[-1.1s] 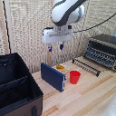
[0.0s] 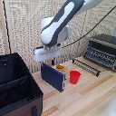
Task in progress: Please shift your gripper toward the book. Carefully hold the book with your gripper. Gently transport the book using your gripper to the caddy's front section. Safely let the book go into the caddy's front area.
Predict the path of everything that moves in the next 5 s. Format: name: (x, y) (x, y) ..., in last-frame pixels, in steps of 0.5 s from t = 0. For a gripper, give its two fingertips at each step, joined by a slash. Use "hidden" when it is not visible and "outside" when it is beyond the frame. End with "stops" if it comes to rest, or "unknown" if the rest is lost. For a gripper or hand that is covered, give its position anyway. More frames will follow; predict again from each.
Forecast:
dark blue book: (53, 77) (53, 77) (53, 77) (52, 76) (51, 74) (52, 65) (56, 57) (57, 48) (54, 45) (48, 48) (42, 50)
gripper: (54, 64)/(45, 67) (53, 70)/(44, 73) (52, 70)/(44, 73) (50, 71)/(46, 72) (49, 68)/(47, 68) (51, 57)/(49, 58) (57, 49)/(54, 49) (61, 40)/(58, 40) (63, 33)/(60, 33) (62, 32)/(59, 31) (53, 39)/(50, 38)

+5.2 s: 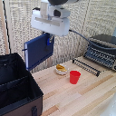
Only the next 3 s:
dark blue book: (40, 51) (32, 56) (24, 62) (20, 66) (15, 72) (11, 79) (11, 84)
gripper: (49, 43)/(46, 42) (42, 48)/(39, 47) (36, 52)/(34, 50) (34, 55)/(31, 53) (31, 58)/(28, 56) (24, 69)/(22, 67) (24, 76)/(22, 74)

